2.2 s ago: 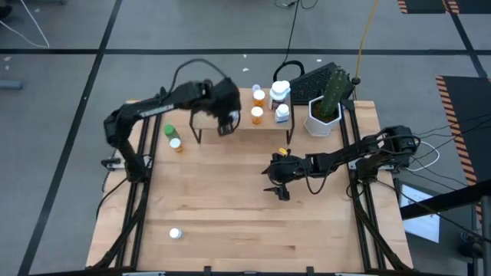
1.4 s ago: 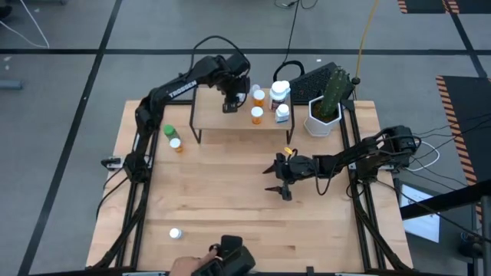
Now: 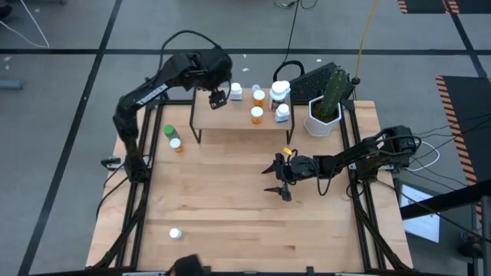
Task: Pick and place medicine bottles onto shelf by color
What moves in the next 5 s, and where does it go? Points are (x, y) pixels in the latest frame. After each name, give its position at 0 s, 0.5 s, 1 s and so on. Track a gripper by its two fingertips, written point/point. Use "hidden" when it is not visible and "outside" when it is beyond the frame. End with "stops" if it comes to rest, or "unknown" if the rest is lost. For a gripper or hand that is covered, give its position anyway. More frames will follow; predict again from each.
green-capped bottle: (172, 134) hidden hidden hidden hidden hidden hidden (220, 99) (237, 99) (236, 102) (236, 103)
robot's left gripper: (214, 76)/(220, 92) (181, 106)/(193, 119) (158, 120)/(173, 127) (162, 125)/(176, 130) (163, 128)/(175, 131) (160, 123)/(170, 125) (168, 95)/(178, 98) (216, 94)/(225, 100) (232, 96)/(241, 103) (229, 95)/(238, 101) (230, 92)/(242, 102)

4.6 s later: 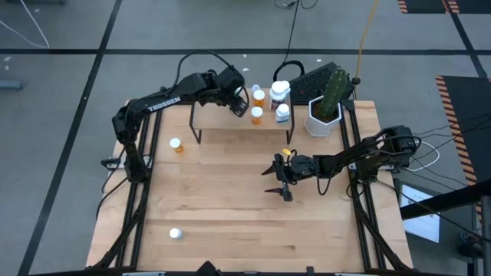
robot's left gripper: (229, 94)/(238, 101) (231, 91)/(242, 102) (207, 96)/(220, 109) (185, 153)/(193, 165) (169, 143)/(179, 151) (166, 138)/(181, 146) (169, 137)/(181, 142) (170, 141)/(181, 146) stops
robot's right gripper: (264, 191)/(261, 175) (264, 191)/(261, 175) (263, 187)/(260, 172) (262, 187)/(259, 171) (259, 185)/(257, 169) stops

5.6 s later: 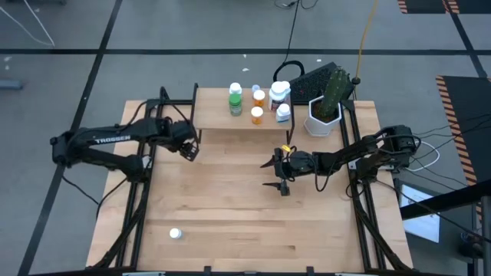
small white bottle: (176, 234) (176, 234) (176, 234) (176, 234) (176, 234) (176, 234) hidden (176, 234) (186, 224) hidden hidden
robot's left gripper: (181, 144)/(189, 149) (199, 149)/(206, 156) (226, 118)/(233, 125) (226, 111)/(235, 120) (209, 114)/(220, 127) (196, 204)/(197, 223) (179, 225)/(181, 244) (175, 221)/(179, 239) (179, 223)/(182, 230) (212, 170)/(215, 177) (212, 110)/(216, 116)
robot's right gripper: (262, 183)/(260, 168) (262, 183)/(260, 168) (263, 184)/(261, 169) (263, 184)/(261, 169) (263, 184)/(261, 169) (261, 183)/(259, 167) (258, 182)/(257, 166) (256, 180)/(255, 163) (256, 180)/(255, 163) (260, 182)/(259, 166) (264, 194)/(264, 178)

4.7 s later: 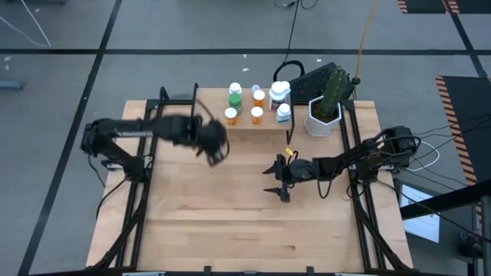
robot's left gripper: (213, 138)/(217, 145) (212, 104)/(217, 111) (207, 94)/(217, 107) (199, 125)/(205, 137) (191, 152)/(193, 158) (193, 147)/(194, 148) (197, 151)/(197, 152) stops
robot's right gripper: (262, 189)/(262, 173) (264, 194)/(264, 178) (270, 187)/(270, 170) (299, 179)/(297, 159) (325, 167)/(324, 154) (317, 168)/(317, 167) (308, 170)/(308, 170) stops

